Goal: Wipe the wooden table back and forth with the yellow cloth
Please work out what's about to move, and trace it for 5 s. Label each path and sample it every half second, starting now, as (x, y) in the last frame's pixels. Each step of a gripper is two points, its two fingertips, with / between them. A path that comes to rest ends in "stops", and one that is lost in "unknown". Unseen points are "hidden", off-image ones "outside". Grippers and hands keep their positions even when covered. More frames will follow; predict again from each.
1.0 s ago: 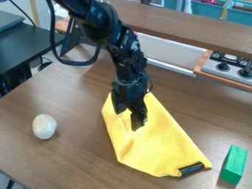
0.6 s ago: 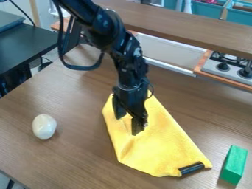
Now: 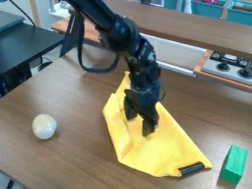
yellow cloth: (148, 133) (154, 128) (166, 120) (179, 117) (163, 123) (136, 131) (126, 130) (142, 123) (166, 120) (185, 120) (173, 126)
black robot gripper: (131, 119)/(147, 135) (137, 117)/(152, 133) (148, 111)/(164, 125) (160, 107)/(177, 120) (145, 113)/(161, 128) (119, 120)/(133, 135) (110, 119)/(124, 134) (125, 113)/(141, 127) (148, 110)/(164, 123) (165, 109)/(182, 123) (153, 115)/(169, 130)

